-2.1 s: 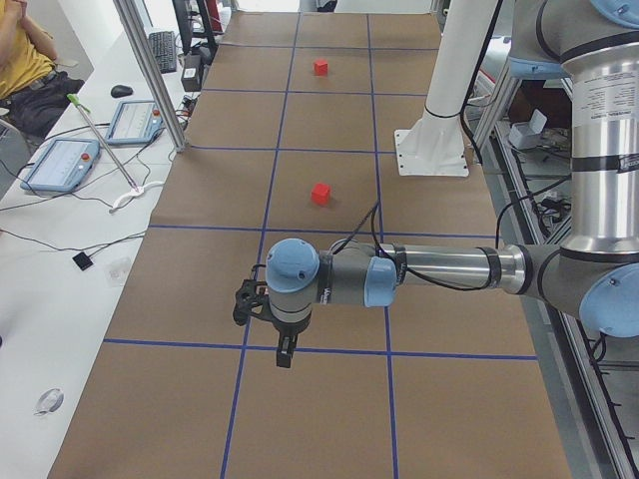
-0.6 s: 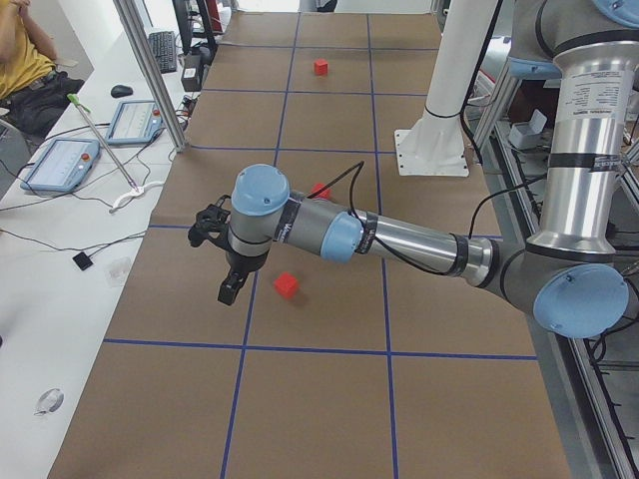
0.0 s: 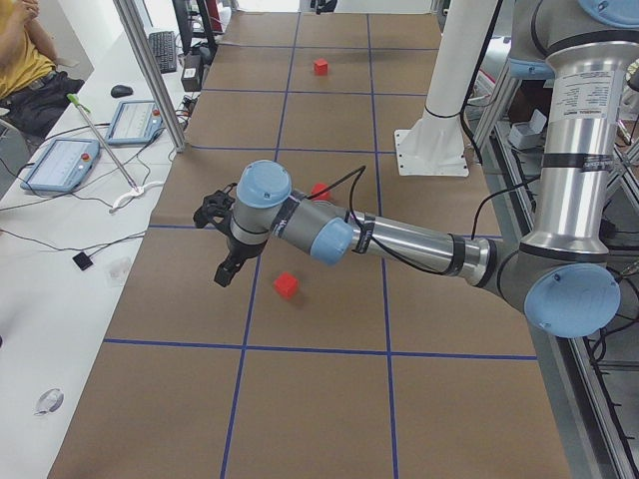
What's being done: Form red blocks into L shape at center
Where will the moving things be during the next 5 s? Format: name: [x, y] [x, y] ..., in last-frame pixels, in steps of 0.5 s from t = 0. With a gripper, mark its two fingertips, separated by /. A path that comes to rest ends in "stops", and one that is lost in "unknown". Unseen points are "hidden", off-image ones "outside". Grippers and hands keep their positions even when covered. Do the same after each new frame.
red block: [321, 67] [321, 67] [321, 67] [319, 67] [316, 68] [314, 69] [310, 83] [307, 104] [313, 118] [321, 131] [328, 145]
robot's right gripper: [318, 17]/[313, 10] [321, 47]/[317, 39] [325, 63]/[320, 54] [322, 69]/[316, 61] [323, 71]/[318, 64] [319, 71]/[315, 67] [307, 82]/[304, 77] [306, 109]/[307, 103] [320, 138]/[321, 131] [328, 150]/[329, 142] [329, 152]/[330, 144]

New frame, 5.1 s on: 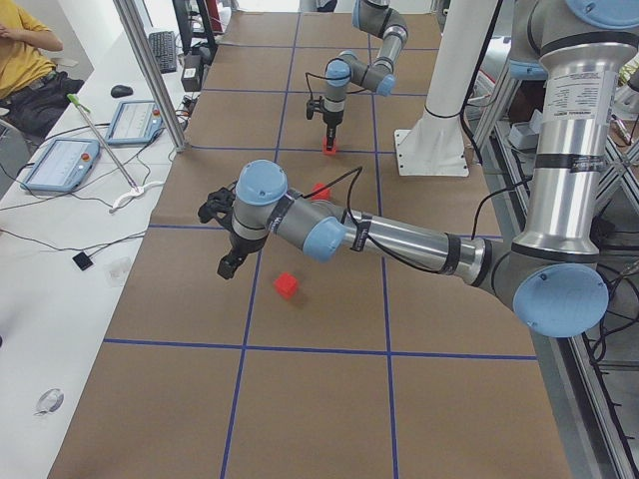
red block: [321, 194] [321, 194] [321, 194] [321, 194] [321, 194] [321, 194] [321, 194] [321, 186] [321, 177] [317, 161] [312, 143]
robot's left gripper: [229, 274]/[252, 248] [229, 275]/[252, 249] [235, 253]/[257, 230] [257, 199]/[273, 177] [286, 191]/[299, 172] [306, 195]/[317, 177] [313, 200]/[323, 183] [317, 200]/[325, 186] [319, 186]/[325, 176] [318, 155]/[321, 145] [309, 135]/[311, 126]
robot's right gripper: [329, 152]/[330, 143] [327, 150]/[329, 136] [309, 113]/[310, 101] [293, 68]/[291, 58] [299, 33]/[294, 24] [310, 20]/[304, 11] stops

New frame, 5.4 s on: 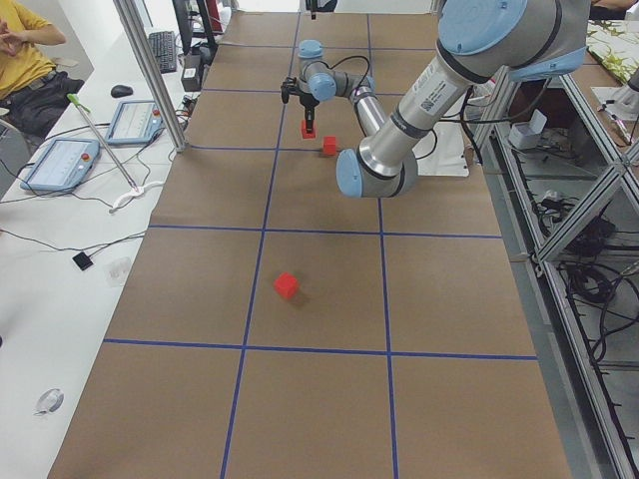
red block: [309, 130] [311, 132] [314, 135] [316, 138] [316, 140] [316, 143] [316, 145] [316, 146] [316, 146] hidden hidden
robot's left gripper: [309, 133]/[310, 124] [315, 137]/[315, 128] [316, 139]/[316, 130] [316, 142]/[317, 133] [317, 144]/[317, 135] [317, 146]/[317, 137] [317, 147]/[318, 137] [318, 147]/[318, 137] [317, 147]/[318, 135] [309, 145]/[310, 129] [300, 170]/[307, 153]

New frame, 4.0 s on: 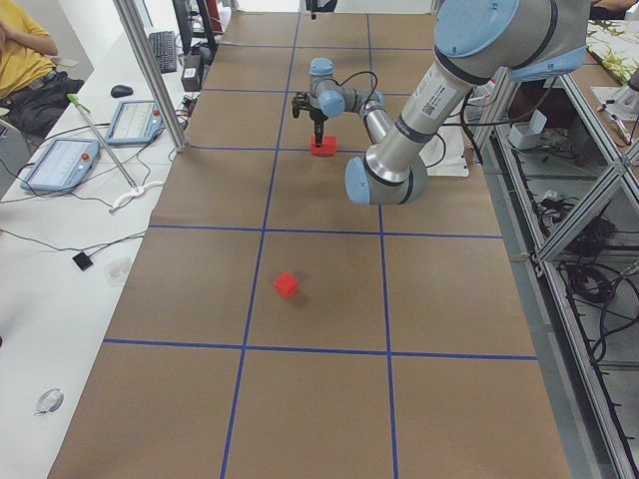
red block: [286, 285] [286, 285] [286, 285] [286, 285] [286, 285] [286, 285] [286, 285] [286, 285] [287, 284] [287, 284] [280, 257]
robot's left gripper: [318, 147]/[318, 136] [310, 145]/[311, 129] [301, 166]/[308, 150] [286, 217]/[299, 199] [276, 267]/[294, 248] [271, 291]/[289, 271] [273, 294]/[290, 273] [272, 295]/[288, 273] [275, 293]/[291, 272] [278, 291]/[291, 274] [275, 271]/[285, 259]

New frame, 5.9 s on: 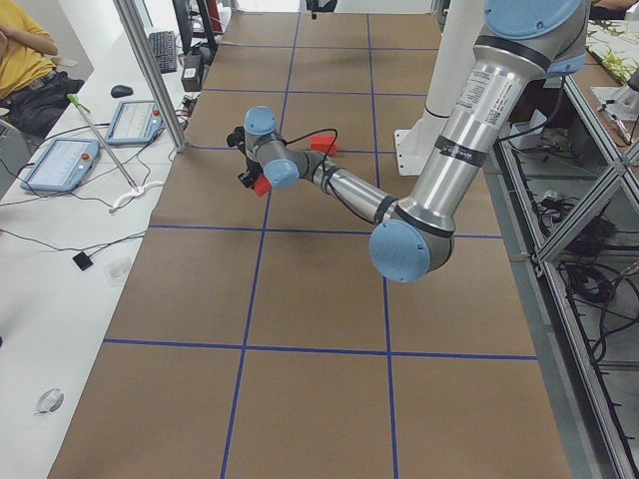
red block: [261, 185] [265, 174] [269, 163] [287, 159] [296, 159] [298, 162] [304, 159] [310, 155] [316, 150] stops
robot's left gripper: [252, 187]/[264, 178] [253, 171]/[266, 163] [261, 166]/[274, 159] [281, 165]/[293, 158] [292, 160]/[304, 153] [291, 166]/[305, 161] [301, 154]/[315, 152] [307, 150]/[320, 149] [310, 151]/[323, 151] stops

